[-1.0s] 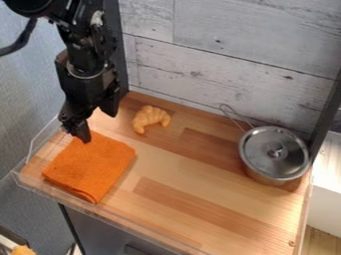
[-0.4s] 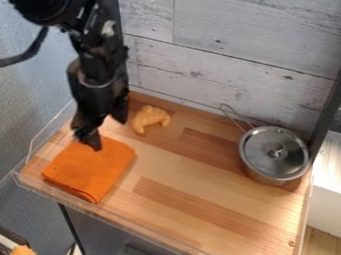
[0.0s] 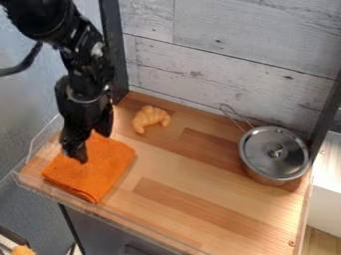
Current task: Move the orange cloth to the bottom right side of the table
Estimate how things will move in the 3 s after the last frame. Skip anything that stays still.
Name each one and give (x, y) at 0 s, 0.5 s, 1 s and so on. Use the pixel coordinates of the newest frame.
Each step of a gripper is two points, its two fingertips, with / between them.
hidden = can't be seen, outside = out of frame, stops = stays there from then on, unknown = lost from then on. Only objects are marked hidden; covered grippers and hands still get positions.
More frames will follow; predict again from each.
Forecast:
orange cloth: (90, 166) (90, 166) (91, 167) (133, 179) (175, 193) (197, 204) (217, 208)
black robot gripper: (84, 162)/(107, 136) (84, 175)/(104, 150) (86, 179)/(106, 154) (126, 191)/(148, 167) (165, 204)/(193, 183) (194, 217)/(229, 200) (223, 221)/(263, 210)

